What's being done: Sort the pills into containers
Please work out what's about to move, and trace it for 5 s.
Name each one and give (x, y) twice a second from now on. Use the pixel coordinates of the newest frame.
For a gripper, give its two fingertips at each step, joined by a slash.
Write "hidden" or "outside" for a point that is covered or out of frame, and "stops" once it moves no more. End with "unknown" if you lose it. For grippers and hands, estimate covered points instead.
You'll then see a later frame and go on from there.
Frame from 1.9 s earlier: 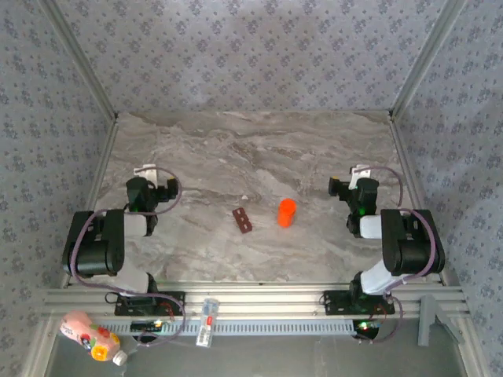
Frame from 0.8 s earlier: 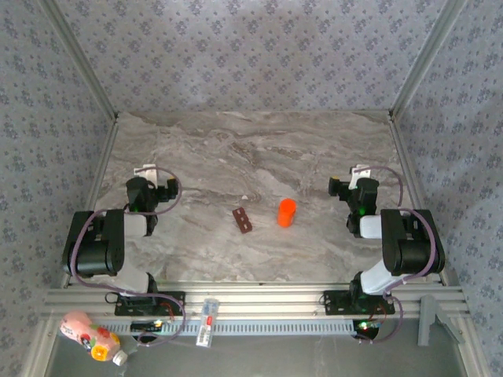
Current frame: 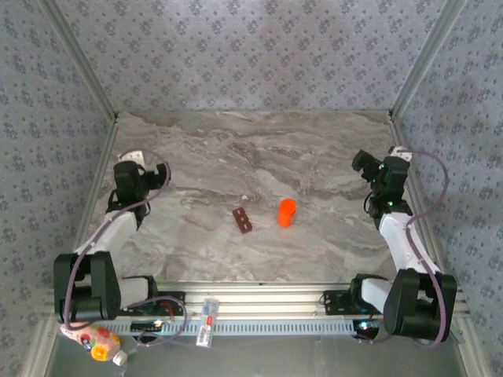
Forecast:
brown pill organizer: (242, 220) (242, 220) (242, 220) (242, 220) (242, 220) (242, 220) (242, 220) (242, 219) (245, 215) (247, 211) (248, 208)
robot's left gripper: (135, 170)/(162, 165) (139, 175)/(164, 162) (149, 180)/(173, 167) (152, 184)/(175, 169) (157, 188)/(178, 172) (158, 187)/(179, 170) (159, 187)/(179, 170) (160, 188)/(179, 171) (160, 188)/(180, 171) (168, 191)/(185, 172) (204, 199)/(216, 182)
robot's right gripper: (363, 154)/(388, 168) (308, 162)/(333, 163) (266, 196)/(289, 187) (240, 223)/(261, 211) (236, 228)/(254, 218) (236, 223)/(253, 215) (239, 227)/(255, 219) (240, 227)/(254, 220) (241, 228)/(254, 221) (248, 229)/(256, 225) (250, 212)/(257, 207)

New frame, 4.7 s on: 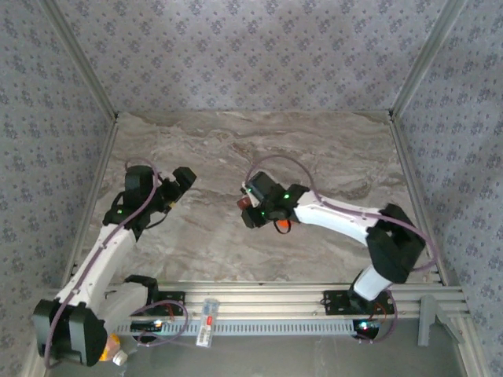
robot's left gripper: (178, 194)/(193, 176) (216, 200)/(226, 182) (229, 197)/(238, 178) (231, 198)/(237, 178) (233, 197)/(238, 177) (233, 198)/(239, 177) (236, 193)/(241, 172) (230, 198)/(236, 178) (230, 201)/(237, 181) (234, 199)/(240, 179) (235, 199)/(241, 178)
robot's right gripper: (248, 219)/(256, 215) (249, 211)/(257, 207) (244, 216)/(252, 212) stops

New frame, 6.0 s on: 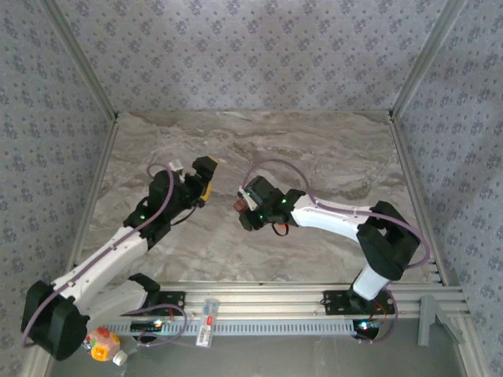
brown pill organizer: (244, 210) (246, 215) (247, 219) (248, 222) (248, 220) (248, 218) (248, 218) (248, 218) (249, 218) (249, 216) (248, 213)
robot's left gripper: (211, 185)/(217, 163) (191, 201)/(204, 180) (195, 197)/(211, 178) (196, 199)/(211, 180) (204, 205)/(221, 187) (213, 209)/(229, 191) (227, 217)/(242, 197) (234, 221)/(249, 200) (237, 222)/(251, 201) (241, 213)/(255, 192) (239, 209)/(252, 187)
robot's right gripper: (245, 221)/(252, 216) (249, 232)/(255, 225) (245, 238)/(258, 223) (259, 232)/(273, 218) (258, 227)/(271, 213) (253, 216)/(266, 208) (257, 214)/(265, 211) stops

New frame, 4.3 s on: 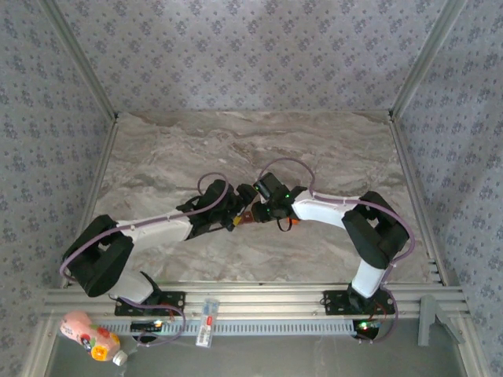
robot's left gripper: (241, 216)/(255, 195) (240, 211)/(254, 190) (239, 204)/(252, 183) (242, 201)/(256, 180) (241, 200)/(255, 179) (241, 194)/(252, 173) (239, 190)/(250, 169) (233, 195)/(244, 174) (237, 200)/(247, 179) (239, 195)/(249, 173) (242, 194)/(251, 173)

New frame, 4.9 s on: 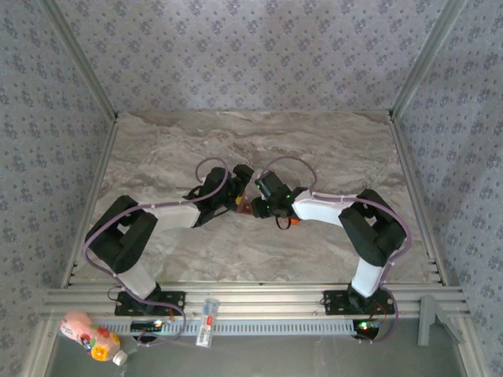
brown pill organizer: (248, 208) (248, 207) (248, 207) (250, 208) (251, 209) (251, 209) (255, 212) (259, 216) (264, 218) stops
robot's left gripper: (242, 194)/(251, 173) (244, 191)/(253, 169) (245, 189)/(254, 167) (243, 182)/(255, 161) (221, 185)/(239, 168) (237, 194)/(257, 181) (247, 197)/(266, 184) (247, 205)/(266, 191) (250, 213)/(268, 199) (255, 217)/(272, 202) (227, 211)/(243, 193)
robot's right gripper: (256, 209)/(264, 207) (256, 209)/(264, 208) (255, 209)/(263, 208) (256, 211)/(265, 209) (262, 198)/(280, 194) (281, 214)/(305, 209) (291, 207)/(320, 205) (300, 201)/(328, 203) (303, 201)/(331, 204) (304, 199)/(331, 202) (295, 198)/(320, 199)

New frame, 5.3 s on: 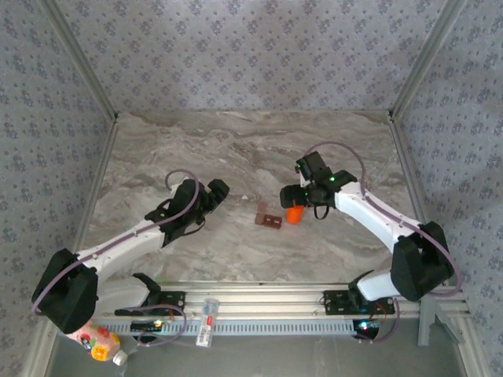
orange pill bottle: (295, 210) (296, 209) (297, 206) (283, 172) (266, 152) (258, 151) (259, 162) (259, 161) (259, 160) (258, 158) (258, 154)
robot's left gripper: (208, 207)/(224, 188) (206, 210)/(223, 192) (207, 209)/(223, 190) (216, 188)/(226, 165) (204, 167)/(228, 168) (228, 164)/(247, 181) (248, 154)/(265, 174) (253, 155)/(268, 173) (256, 156)/(269, 172) (261, 161)/(269, 172) (261, 161)/(269, 171)
robot's right gripper: (286, 200)/(311, 198) (291, 207)/(307, 204) (294, 206)/(308, 203) (279, 166)/(294, 165) (267, 137)/(280, 137) (255, 145)/(267, 145) (257, 158)/(268, 158) (256, 156)/(267, 156) (256, 156)/(267, 157) (256, 155)/(267, 156) (258, 154)/(273, 156)

